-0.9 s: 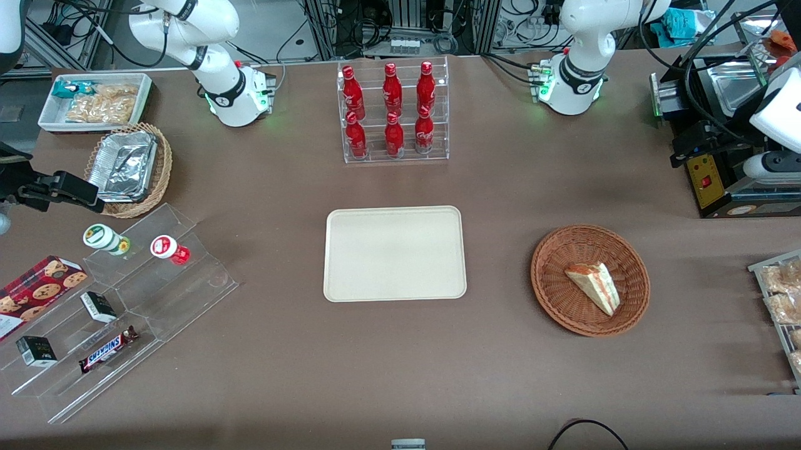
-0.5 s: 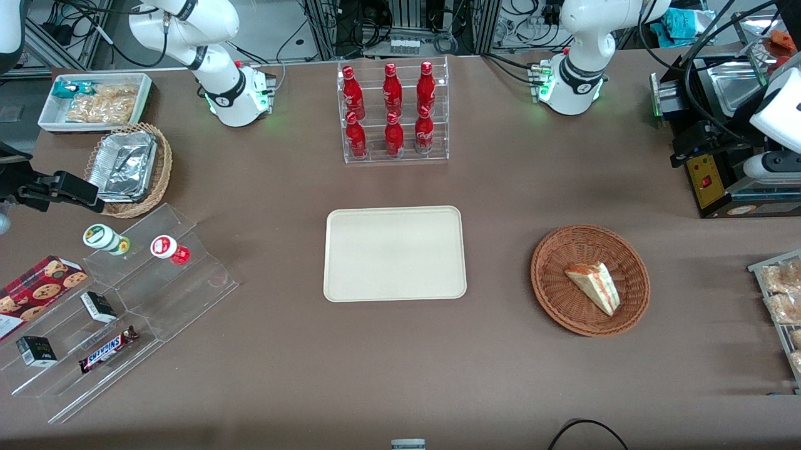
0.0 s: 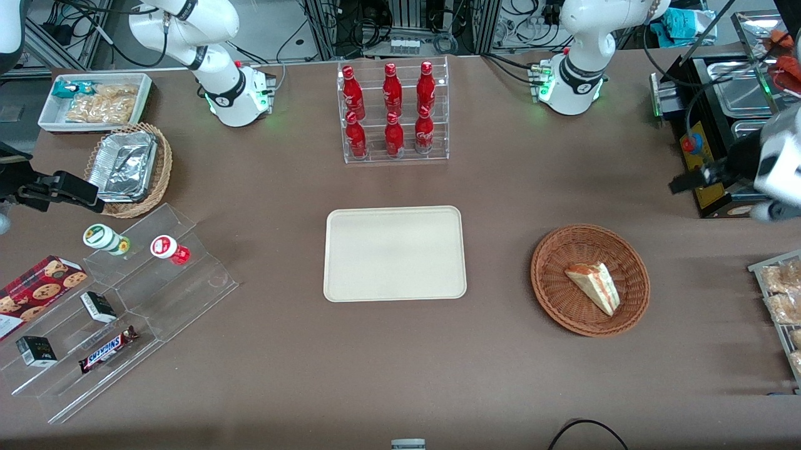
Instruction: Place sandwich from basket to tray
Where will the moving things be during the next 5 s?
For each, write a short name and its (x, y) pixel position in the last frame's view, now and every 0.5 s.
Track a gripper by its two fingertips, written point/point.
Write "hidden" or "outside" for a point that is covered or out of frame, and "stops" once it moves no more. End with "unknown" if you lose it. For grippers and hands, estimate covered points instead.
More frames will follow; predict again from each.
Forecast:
wedge sandwich: (595, 285) (595, 285) (595, 285) (591, 281) (584, 274) hidden (429, 254) (396, 244) (395, 252) stops
gripper: (673, 189)/(716, 175) (626, 252)/(655, 225) (603, 291)/(625, 263) (588, 291)/(609, 264) (588, 281)/(597, 269) (532, 256)/(542, 249) (432, 240)/(444, 238) (393, 227)/(404, 228) (393, 243)/(404, 243) (385, 244)/(412, 243) (396, 237)/(433, 234)

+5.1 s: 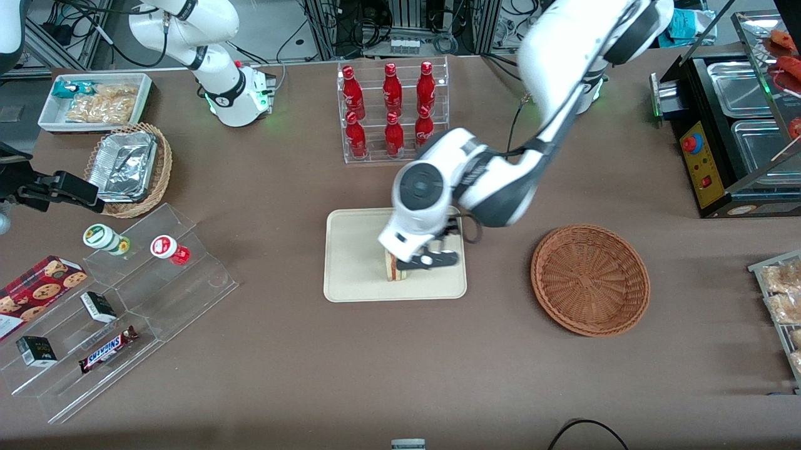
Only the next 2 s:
gripper: (406, 240)/(443, 236) (508, 245)/(549, 242) (594, 202)/(641, 199) (627, 173)/(679, 170) (651, 166)/(706, 163)

